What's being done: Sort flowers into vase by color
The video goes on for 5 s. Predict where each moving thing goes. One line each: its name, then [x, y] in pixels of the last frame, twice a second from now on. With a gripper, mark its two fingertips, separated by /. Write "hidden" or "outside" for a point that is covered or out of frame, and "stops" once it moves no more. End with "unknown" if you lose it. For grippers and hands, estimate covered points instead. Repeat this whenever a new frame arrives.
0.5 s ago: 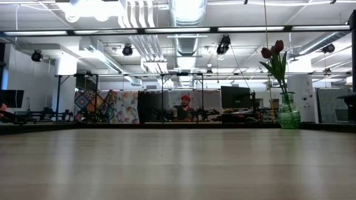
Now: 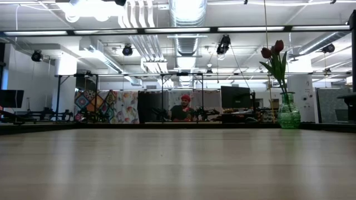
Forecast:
robot's left gripper: outside outside outside [124, 14]/[123, 8] [118, 20]/[116, 15] [103, 29]/[101, 25] [71, 10]/[63, 5] [88, 45]/[84, 40] [92, 56]/[89, 52] [92, 58]/[90, 54] [93, 61]/[91, 57]
robot's right gripper: outside outside outside outside [250, 2]/[249, 4] [282, 13]/[280, 14] [296, 29]/[293, 30] [282, 64]/[281, 65] [283, 88]/[282, 89] stops

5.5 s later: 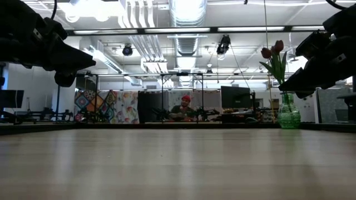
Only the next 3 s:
robot's left gripper: [93, 63]/[91, 59] [93, 65]/[91, 62] [94, 68]/[92, 65] stops

